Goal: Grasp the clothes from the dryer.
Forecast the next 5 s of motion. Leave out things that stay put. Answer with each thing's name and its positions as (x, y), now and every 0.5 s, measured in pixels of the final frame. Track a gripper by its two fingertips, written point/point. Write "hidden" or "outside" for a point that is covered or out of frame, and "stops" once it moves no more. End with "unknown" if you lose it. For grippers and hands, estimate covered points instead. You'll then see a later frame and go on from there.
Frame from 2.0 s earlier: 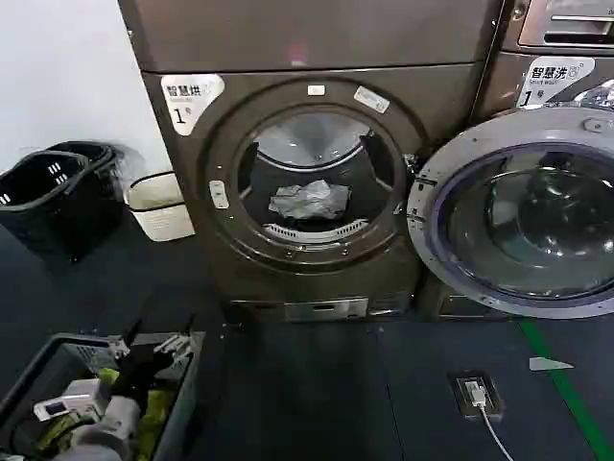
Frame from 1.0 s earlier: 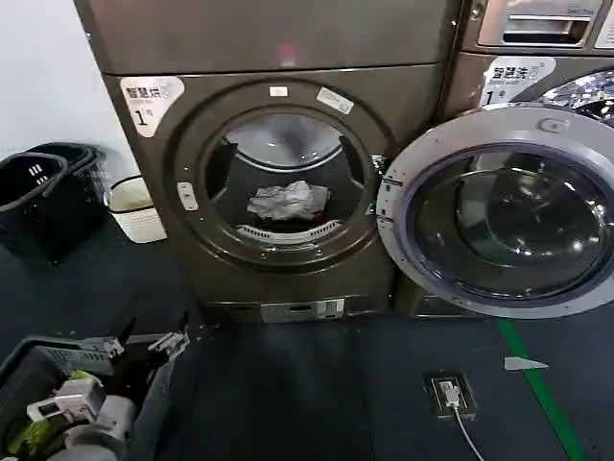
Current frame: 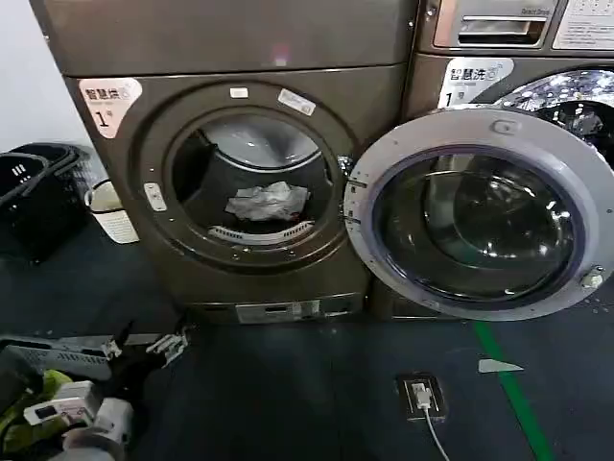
gray garment: (269, 203) (252, 203) (250, 204) (249, 211) (249, 219) (245, 230) (244, 240) (242, 242) (240, 247) (236, 259) (234, 275)
left gripper: (132, 319)/(184, 313) (133, 319)/(185, 313) (136, 314)/(188, 308) (138, 311)/(190, 306) (141, 309)/(193, 305) (145, 307)/(198, 302) stops

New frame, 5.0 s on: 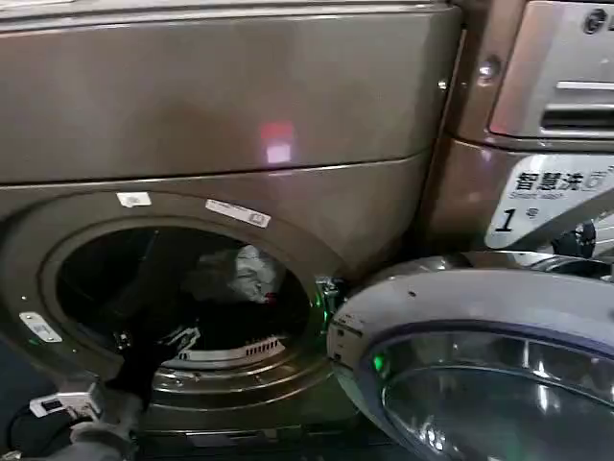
gray garment: (234, 275) (233, 282) (234, 282) (234, 282) (234, 282) (234, 282) (233, 286) (231, 289) (233, 284) (238, 276) (228, 272)
left gripper: (146, 306)/(199, 303) (151, 298)/(202, 296) (174, 272)/(220, 270) (196, 250)/(238, 249) (210, 241)/(249, 243) (213, 245)/(252, 248) (218, 263)/(255, 266) (231, 271)/(247, 273) (236, 265)/(243, 267) (231, 252)/(237, 254) (222, 251)/(229, 253)

